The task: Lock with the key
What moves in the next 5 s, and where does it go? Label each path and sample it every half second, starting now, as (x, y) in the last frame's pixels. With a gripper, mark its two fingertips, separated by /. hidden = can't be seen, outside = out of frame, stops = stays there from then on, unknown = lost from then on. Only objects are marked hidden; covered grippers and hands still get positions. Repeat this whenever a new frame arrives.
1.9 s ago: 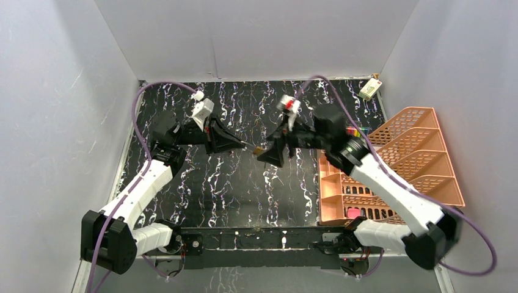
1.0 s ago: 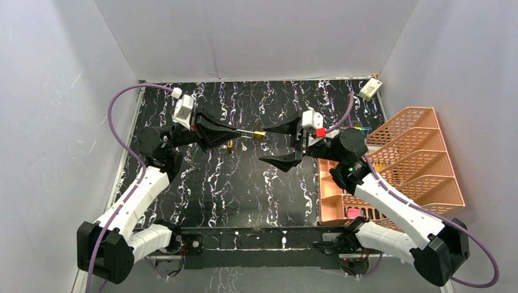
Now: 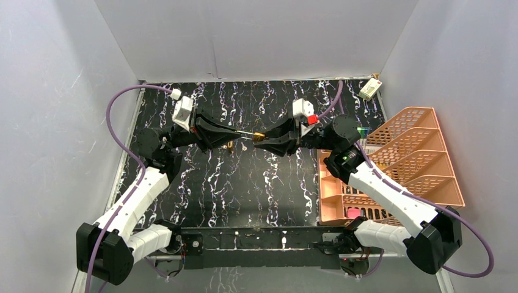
brass padlock: (253, 136) (253, 136) (250, 134) (248, 133) (247, 130) (247, 127) (248, 126) (248, 127) (250, 129) stops
robot's right gripper: (254, 144)/(254, 135) (254, 139)/(254, 136) (248, 137)/(248, 134) (247, 137)/(247, 134) (246, 133)/(247, 130) (246, 129)/(246, 126) (247, 129)/(247, 126) (248, 132)/(248, 129) (252, 134)/(252, 131) stops

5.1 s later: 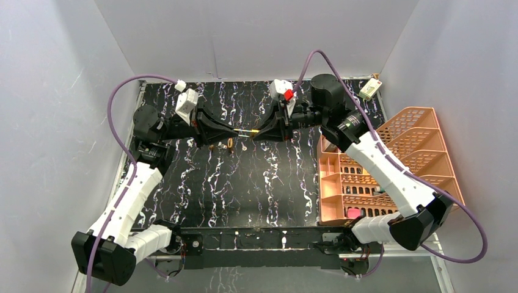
brass padlock: (249, 133) (247, 130) (243, 127) (241, 126) (242, 126) (240, 130) (238, 134) (241, 134) (246, 125) (244, 127) (246, 130)
robot's left gripper: (237, 130)/(237, 131) (235, 128)/(235, 129) (233, 126)/(233, 127) (232, 124)/(232, 126) (238, 123)/(238, 125) (238, 131)/(238, 133) (244, 142)/(245, 143) (249, 153)/(250, 157) (240, 144)/(244, 163) (240, 126)/(250, 152) (248, 138)/(249, 147)
robot's right gripper: (253, 137)/(252, 134) (250, 133)/(250, 131) (246, 130)/(246, 128) (242, 131)/(242, 128) (240, 130)/(240, 128) (237, 134)/(237, 132) (237, 134)/(237, 132) (238, 122)/(238, 119) (244, 117)/(245, 114) (244, 124)/(244, 121) (244, 127)/(244, 124)

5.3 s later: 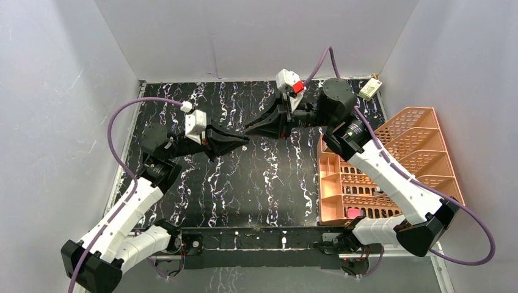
brass padlock: (247, 131) (248, 134) (252, 139) (255, 130) (254, 128) (254, 127) (252, 127) (251, 127) (249, 127) (242, 120) (245, 123)
small silver key: hidden hidden hidden (267, 127) (266, 127) (265, 127) (264, 128) (262, 127) (268, 127) (277, 125) (278, 129)
robot's left gripper: (249, 140)/(249, 141) (247, 140)/(247, 142) (246, 141)/(247, 142) (248, 133)/(248, 135) (246, 129)/(246, 131) (245, 128)/(245, 129) (244, 128)/(244, 129) (243, 128)/(243, 129) (241, 130)/(241, 131) (231, 118)/(232, 119) (247, 136)/(248, 136)
robot's right gripper: (244, 129)/(244, 126) (247, 130)/(247, 127) (254, 137)/(254, 134) (263, 127)/(264, 116) (268, 130)/(269, 122) (266, 131)/(266, 125) (263, 129)/(263, 126) (262, 126)/(262, 126) (268, 127)/(268, 127) (283, 122)/(283, 122) (275, 134)/(275, 134)

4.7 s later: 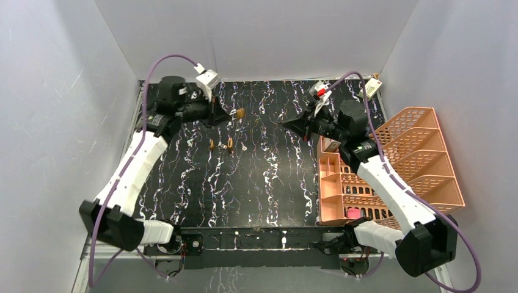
brass padlock: (238, 113) (253, 133) (254, 143) stops
small silver key: (280, 123) (275, 135) (274, 142) (270, 148) (267, 151) (266, 147) (266, 143) (265, 143) (265, 143) (265, 143) hidden
robot's left gripper: (232, 117)/(233, 118) (249, 135)/(251, 135) (252, 143)/(254, 144) (256, 146)/(257, 147) (251, 146)/(252, 146) (247, 145)/(249, 145) (249, 143)/(250, 143) (250, 144)/(251, 144) (251, 144)/(252, 144) (254, 146)/(256, 146) (253, 144)/(257, 145)
robot's right gripper: (282, 123)/(282, 123) (276, 134)/(276, 134) (275, 140)/(275, 140) (271, 148)/(271, 148) (267, 150)/(267, 150) (266, 142)/(266, 142) stops

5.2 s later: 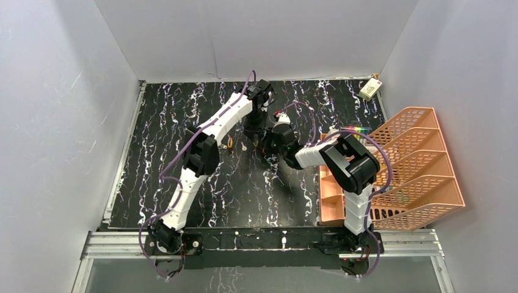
robot's left gripper: (253, 141)/(259, 142) (247, 137)/(254, 137) (244, 126)/(251, 126) (244, 124)/(251, 124) (244, 125)/(252, 125) (243, 126)/(251, 126) (242, 125)/(250, 126) (238, 125)/(248, 125) (212, 117)/(235, 114) (189, 107)/(214, 102) (176, 112)/(199, 106)
robot's right gripper: (260, 144)/(260, 144) (257, 142)/(257, 142) (259, 142)/(259, 142) (260, 143)/(260, 143) (257, 145)/(257, 145) (263, 144)/(263, 144) (271, 140)/(271, 140) (267, 142)/(269, 142) (266, 138)/(284, 139) (282, 114)/(302, 116) (278, 142)/(285, 143)

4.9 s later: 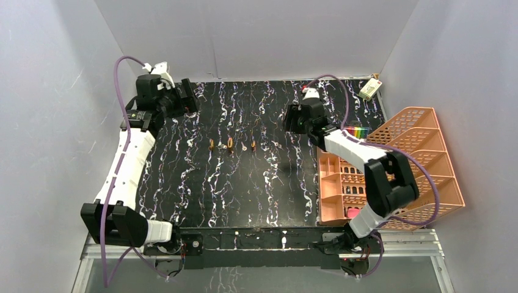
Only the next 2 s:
robot's right gripper: (282, 123)/(294, 124) (276, 144)/(282, 144) (266, 146)/(271, 146) (269, 129)/(287, 129) (291, 112)/(313, 113)

